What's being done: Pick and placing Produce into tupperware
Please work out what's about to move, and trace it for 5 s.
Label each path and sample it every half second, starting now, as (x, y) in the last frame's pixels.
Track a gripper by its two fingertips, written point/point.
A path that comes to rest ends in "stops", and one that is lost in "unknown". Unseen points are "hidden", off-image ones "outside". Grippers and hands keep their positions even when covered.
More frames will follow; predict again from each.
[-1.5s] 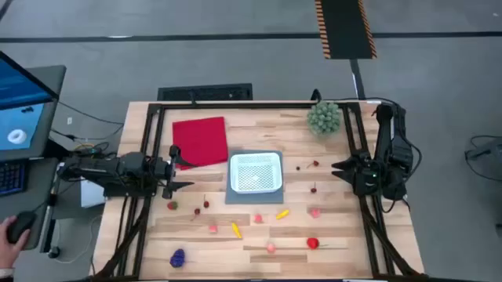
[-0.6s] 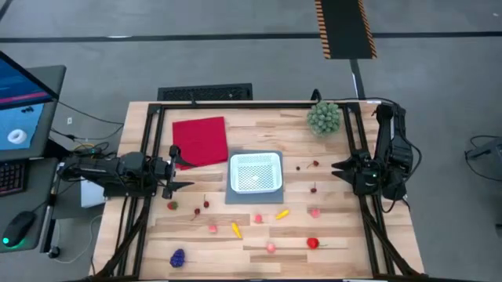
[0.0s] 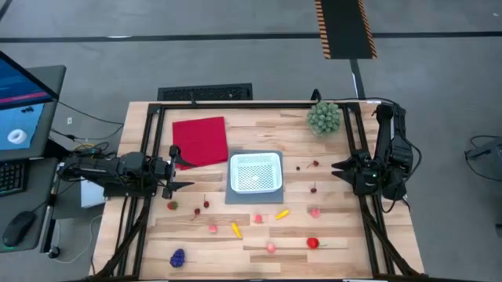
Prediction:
robot's left gripper: (197, 168)/(195, 183) (197, 169)/(194, 184) (197, 167)/(194, 180) (196, 159)/(194, 171) (196, 157)/(194, 169) (198, 150)/(200, 161) (220, 155)/(224, 168) (231, 167)/(233, 181) stops
robot's right gripper: (332, 173)/(332, 165) (332, 175)/(332, 167) (334, 163)/(334, 155) (336, 188)/(334, 176) (311, 181)/(312, 169) (304, 171)/(309, 162) (305, 176)/(309, 167) (311, 174)/(317, 166) (324, 203)/(328, 194) (323, 241)/(326, 231) (323, 253)/(325, 242)

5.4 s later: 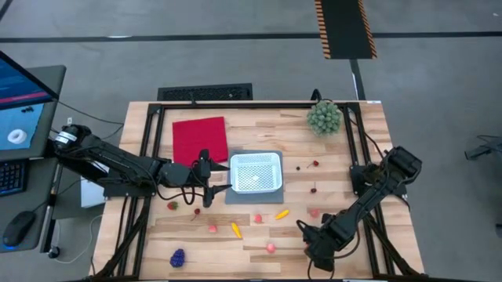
bright red toy fruit: (313, 243) hidden (290, 231) (274, 209) (256, 180) (251, 173) (251, 173) hidden (259, 167) stops
robot's left gripper: (231, 170)/(232, 185) (231, 170)/(232, 185) (231, 170)/(232, 185) (230, 171)/(232, 186) (230, 171)/(231, 187) (229, 171)/(231, 187) (229, 171)/(230, 187) (229, 171)/(230, 187) (229, 172)/(230, 187) (227, 172)/(229, 186) (211, 183)/(215, 194)
robot's right gripper: (324, 250)/(325, 245) (321, 244)/(321, 244) (307, 229)/(307, 229) (282, 199)/(282, 199) (264, 175)/(264, 175) (259, 170)/(259, 170) (260, 171)/(260, 170) (258, 172)/(259, 169) (265, 167)/(266, 163) (282, 165)/(283, 161) (298, 184)/(299, 180)

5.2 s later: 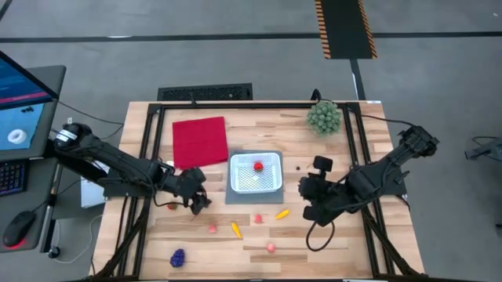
dark red cherry: hidden hidden (197, 211) (197, 211) (197, 211) (197, 211) (197, 211) (197, 211) (197, 211) hidden (218, 168)
robot's left gripper: (206, 193)/(211, 203) (195, 209)/(201, 218) (190, 216)/(199, 223) (186, 213)/(194, 219) (189, 212)/(196, 218) (189, 212)/(196, 218) (191, 211)/(198, 217) (191, 213)/(197, 218) (196, 213)/(196, 213) (207, 198)/(207, 198) (217, 168)/(217, 168)

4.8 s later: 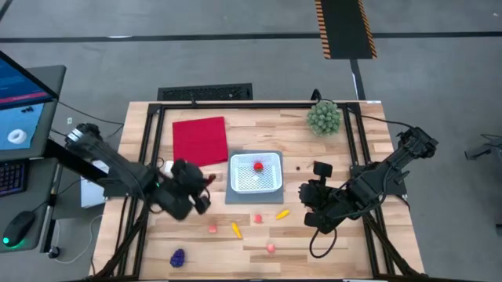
dark red cherry: (212, 177) (227, 154) (237, 149) (238, 147) (245, 155) (249, 162) (247, 163) hidden (248, 165) stops
robot's left gripper: (212, 179)/(212, 179) (228, 159)/(228, 159) (238, 154)/(238, 154) (235, 151)/(235, 151) (247, 160)/(247, 160) (249, 167)/(249, 167) (245, 167)/(246, 168) (251, 164)/(254, 170) (241, 161)/(242, 169) (219, 183)/(219, 193) (213, 203)/(211, 212)
robot's right gripper: (299, 191)/(300, 188) (299, 191)/(300, 188) (299, 191)/(300, 188) (299, 192)/(299, 188) (298, 192)/(299, 188) (298, 192)/(299, 188) (300, 192)/(301, 188) (300, 189)/(301, 186) (311, 182)/(311, 178) (312, 169)/(313, 165) (312, 154)/(312, 151)

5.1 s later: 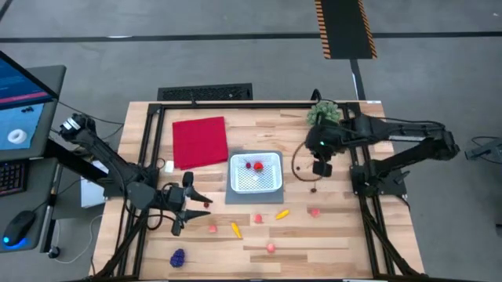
dark red cherry: hidden hidden hidden hidden hidden hidden hidden hidden (279, 171) (262, 172) hidden
robot's right gripper: (311, 154)/(311, 151) (311, 155)/(312, 152) (310, 162)/(311, 155) (311, 166)/(312, 159) (310, 167)/(311, 161) (311, 169)/(311, 163) (310, 165)/(310, 165) (301, 159)/(301, 159) (279, 166)/(279, 166) (257, 172)/(257, 172) (252, 167)/(252, 167)

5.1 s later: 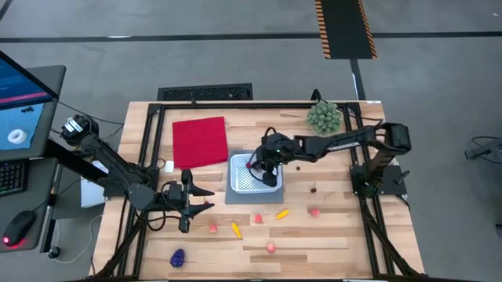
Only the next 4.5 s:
robot's left gripper: (215, 195)/(215, 204) (215, 195)/(215, 205) (215, 196)/(215, 206) (215, 196)/(215, 206) (212, 195)/(213, 204) (196, 192)/(197, 200) (176, 197)/(178, 204) (175, 200)/(176, 206) (177, 202)/(178, 209) (175, 205)/(175, 205)
robot's right gripper: (252, 167)/(252, 167) (249, 171)/(250, 170) (247, 172)/(248, 161) (260, 165)/(258, 150) (294, 187)/(287, 170) (296, 192)/(291, 176) (289, 196)/(284, 180) (287, 198)/(282, 182) stops

